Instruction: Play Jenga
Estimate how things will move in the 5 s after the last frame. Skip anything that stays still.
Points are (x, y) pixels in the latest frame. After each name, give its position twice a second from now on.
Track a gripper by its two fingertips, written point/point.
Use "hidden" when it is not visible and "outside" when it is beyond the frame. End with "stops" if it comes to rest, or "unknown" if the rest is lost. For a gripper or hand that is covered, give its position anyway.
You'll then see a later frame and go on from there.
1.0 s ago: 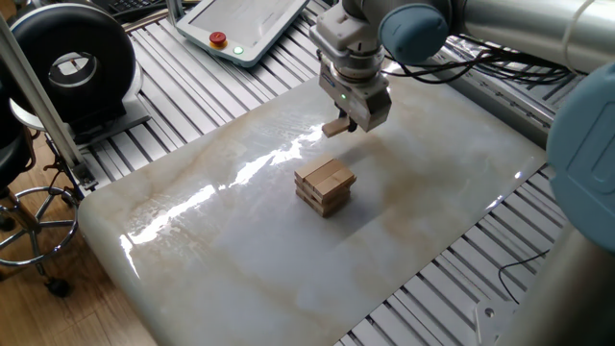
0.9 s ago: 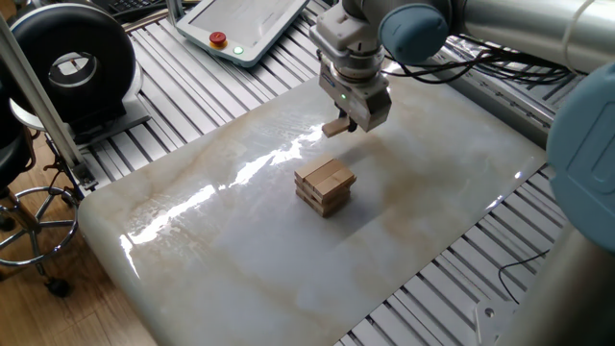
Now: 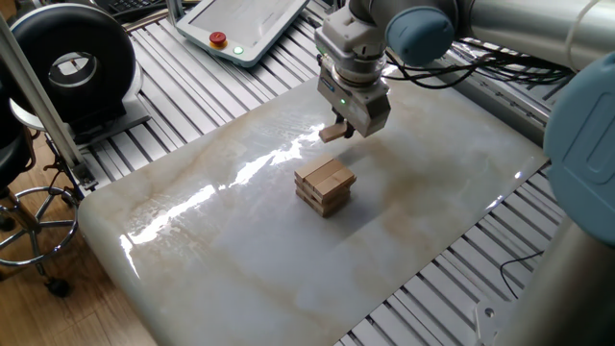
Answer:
wooden Jenga block: (337, 131) (343, 131) (350, 132) (346, 136) (344, 141) stops
gripper: (342, 130)/(340, 128) (352, 132)/(350, 129) (357, 130)/(355, 128) (352, 136)/(347, 130) (356, 144)/(345, 131) (359, 145)/(346, 131) (364, 140)/(350, 126) (365, 131)/(351, 116) (361, 124)/(350, 108) (359, 118)/(360, 108) (345, 114)/(353, 107)

